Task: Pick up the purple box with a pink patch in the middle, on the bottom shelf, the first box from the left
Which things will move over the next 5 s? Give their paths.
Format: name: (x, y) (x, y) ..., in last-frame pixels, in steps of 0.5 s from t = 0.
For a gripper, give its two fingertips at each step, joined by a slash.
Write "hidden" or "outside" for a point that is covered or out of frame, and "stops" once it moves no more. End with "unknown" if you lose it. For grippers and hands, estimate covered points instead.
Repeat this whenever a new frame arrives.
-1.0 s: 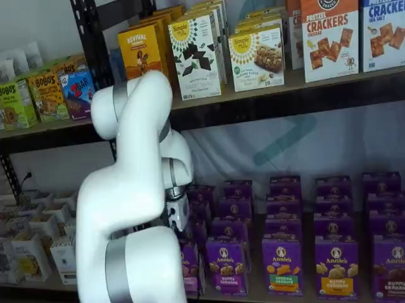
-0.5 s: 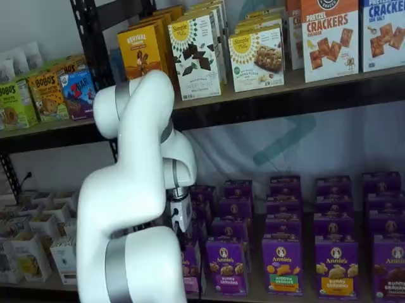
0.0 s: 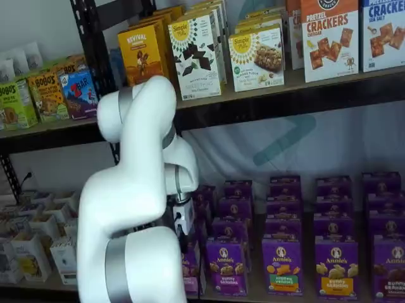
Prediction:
gripper: (184, 250)/(191, 232) (187, 256)/(193, 237) (188, 259)/(194, 241) (188, 262)/(195, 243) (189, 261)/(194, 245) (189, 260)/(194, 247) (189, 260)/(194, 247) (188, 260)/(193, 247) (188, 259)/(192, 250) stops

